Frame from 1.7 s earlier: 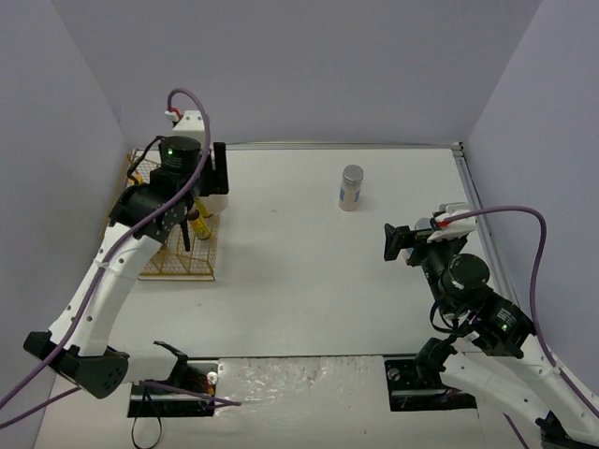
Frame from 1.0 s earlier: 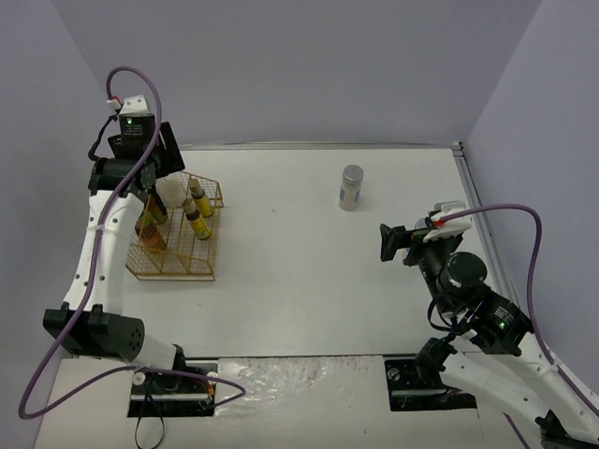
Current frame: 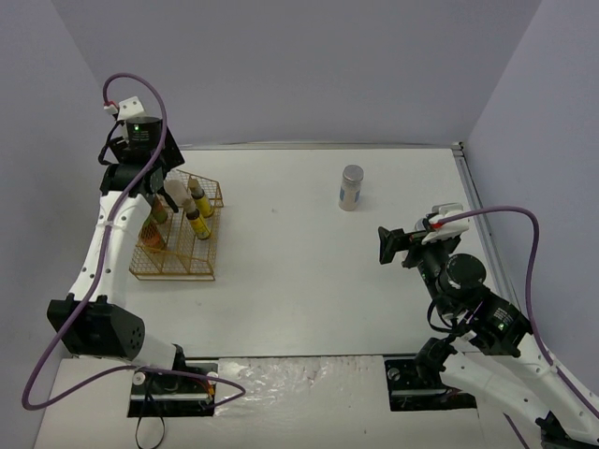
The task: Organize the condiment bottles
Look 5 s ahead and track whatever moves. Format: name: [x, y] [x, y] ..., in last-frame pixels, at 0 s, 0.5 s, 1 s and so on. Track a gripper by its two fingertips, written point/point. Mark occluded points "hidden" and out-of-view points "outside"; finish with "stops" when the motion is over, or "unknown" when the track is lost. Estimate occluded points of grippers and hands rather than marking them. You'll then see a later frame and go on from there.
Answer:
clear glass jar with silver lid: [164, 178] [162, 176] [164, 179] [168, 183] [171, 187] hidden hidden hidden hidden [175, 193] [175, 193]
robot's left gripper: [148, 163]/[171, 154] [145, 163]/[168, 154] [143, 164]/[167, 155] [149, 168]/[171, 158] [154, 171]/[176, 162] [161, 176]/[182, 167] [163, 181]/[183, 172] [161, 186]/[190, 172] [159, 182]/[190, 166] [160, 187]/[196, 180] [177, 228]/[211, 230]
robot's right gripper: [380, 228]/[419, 220] [380, 228]/[419, 220] [379, 228]/[419, 220] [379, 229]/[418, 220] [378, 229]/[418, 220] [377, 230]/[416, 221] [377, 230]/[416, 221] [376, 230]/[415, 221] [372, 230]/[411, 221] [351, 208]/[388, 202] [340, 176]/[371, 174]

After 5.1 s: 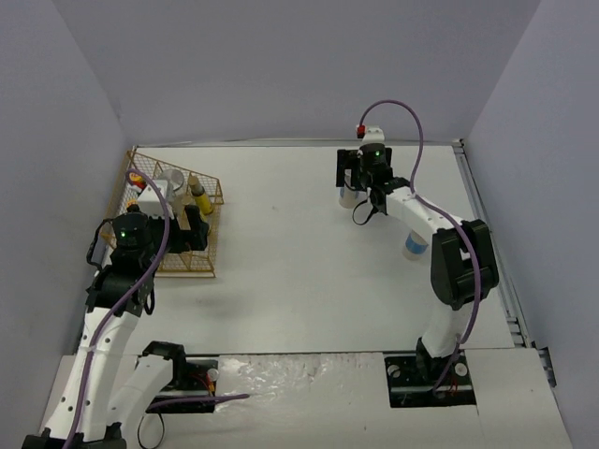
shaker jar with blue-and-white label: [351, 188] [344, 191] [271, 251] [268, 255] [268, 255] [268, 255] [256, 252] [192, 201] [161, 198] [163, 205] [168, 211]
robot's left gripper: [174, 226]/[209, 227] [172, 226]/[206, 227] [180, 225]/[213, 227] [200, 227]/[231, 231] [248, 227]/[279, 235] [257, 240]/[285, 246] [253, 244]/[271, 248] [167, 184]/[189, 181] [149, 182]/[169, 177] [160, 198]/[178, 193] [160, 199]/[178, 193]
robot's right gripper: [339, 176]/[368, 175] [334, 186]/[349, 182] [262, 252]/[273, 239] [264, 253]/[284, 226] [333, 232]/[367, 213] [345, 230]/[381, 215] stops

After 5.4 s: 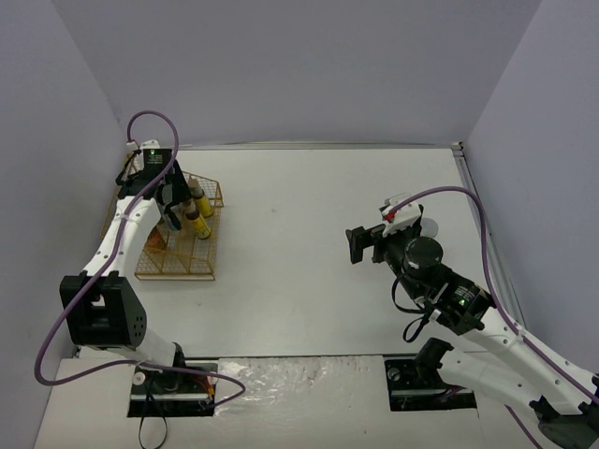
shaker jar with blue band: [419, 240] [419, 240] [419, 240] [419, 240] [405, 240] [305, 254] [265, 261] [266, 262] [266, 262] [266, 262] [248, 245]
robot's left gripper: [162, 202]/[180, 195] [157, 198]/[189, 186] [164, 204]/[198, 199] [182, 235]/[214, 236] [181, 234]/[213, 235] [181, 233]/[213, 234] [185, 234]/[217, 234] [237, 228]/[267, 238] [255, 239]/[285, 252] [256, 248]/[280, 259] [248, 250]/[265, 257]
robot's right gripper: [348, 230]/[384, 217] [354, 229]/[391, 218] [409, 207]/[447, 217] [411, 216]/[443, 229] [402, 226]/[419, 232] [298, 236]/[314, 230] [256, 274]/[276, 253] [308, 236]/[339, 214] [349, 231]/[385, 217] stops

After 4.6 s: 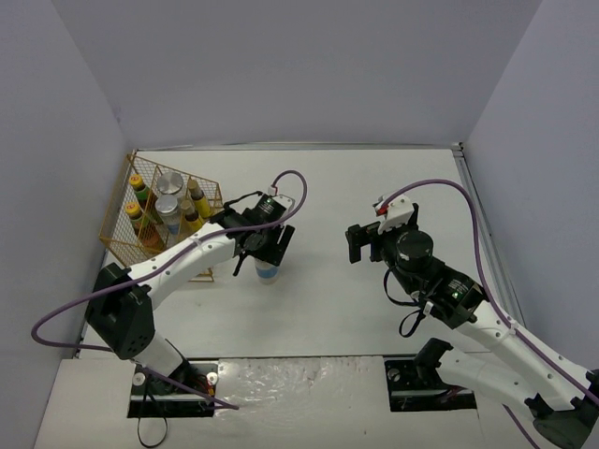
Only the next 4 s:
shaker jar with blue band: [266, 262] [243, 240] [175, 222] [160, 231] [165, 239] stops
robot's left gripper: [259, 250]/[278, 259] [240, 238]/[258, 244] [150, 210]/[172, 206] [149, 224]/[169, 220] [152, 231]/[181, 224] [155, 226]/[190, 216] [132, 242]/[172, 235] [135, 270]/[174, 264] [134, 271]/[173, 266]
robot's right gripper: [347, 232]/[383, 218] [347, 232]/[383, 218] [348, 232]/[384, 218] [349, 232]/[385, 218] [347, 232]/[383, 219] [347, 232]/[383, 219] [371, 224]/[409, 215] [398, 221]/[439, 219] [400, 221]/[441, 219]

